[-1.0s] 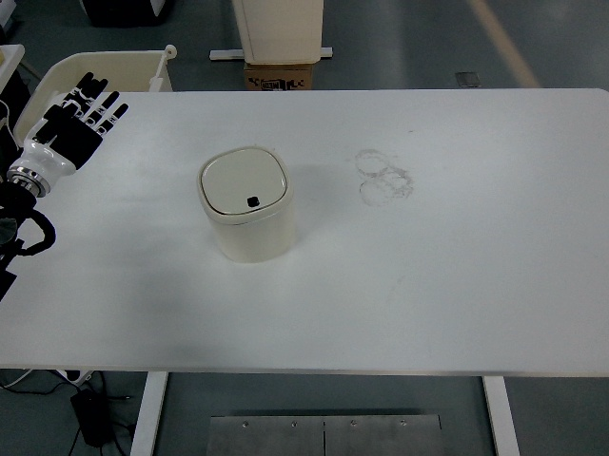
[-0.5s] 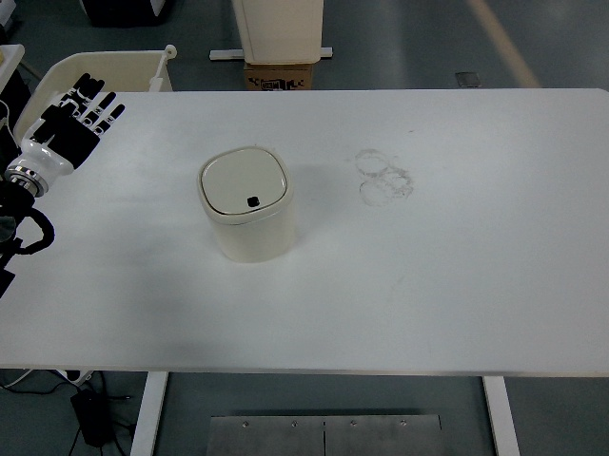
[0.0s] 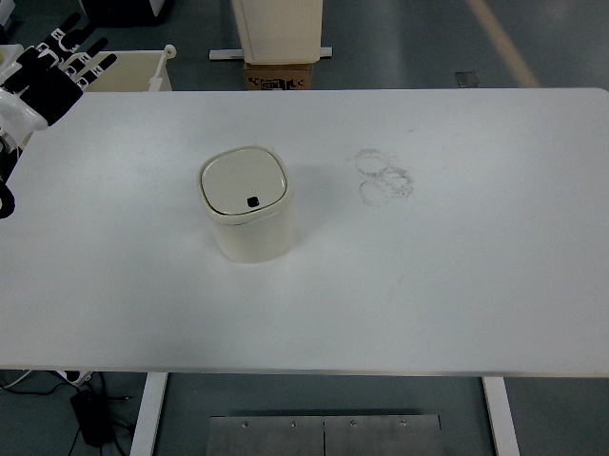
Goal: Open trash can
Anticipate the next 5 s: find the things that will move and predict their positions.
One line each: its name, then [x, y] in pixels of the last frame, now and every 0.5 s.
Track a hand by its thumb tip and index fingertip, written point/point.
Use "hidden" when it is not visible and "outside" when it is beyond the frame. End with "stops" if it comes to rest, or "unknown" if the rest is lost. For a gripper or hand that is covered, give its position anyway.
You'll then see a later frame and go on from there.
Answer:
small cream trash can with hinged lid: [247, 203] [247, 203] [247, 203] [247, 203] [247, 203] [247, 203] [247, 203] [247, 201] [244, 191] stops
black and white robot hand: [50, 58]/[77, 15] [63, 45]/[99, 0] [113, 53]/[164, 7] [199, 126]/[229, 51] [229, 196]/[272, 117] [242, 233]/[289, 161] [242, 249]/[289, 178] [244, 242]/[290, 171] [251, 187]/[294, 107] outside outside

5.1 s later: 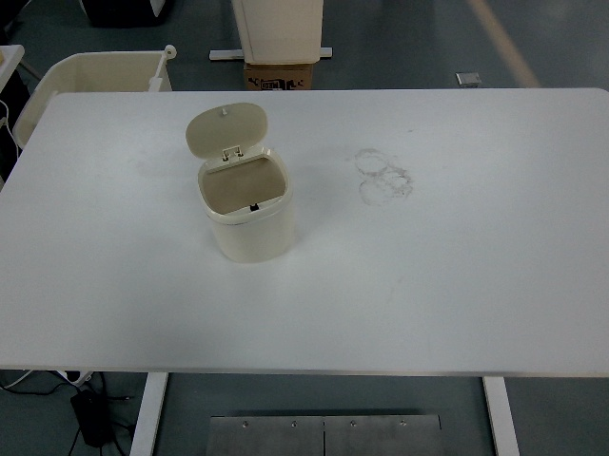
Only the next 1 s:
robot's left hand: outside outside [71, 56]

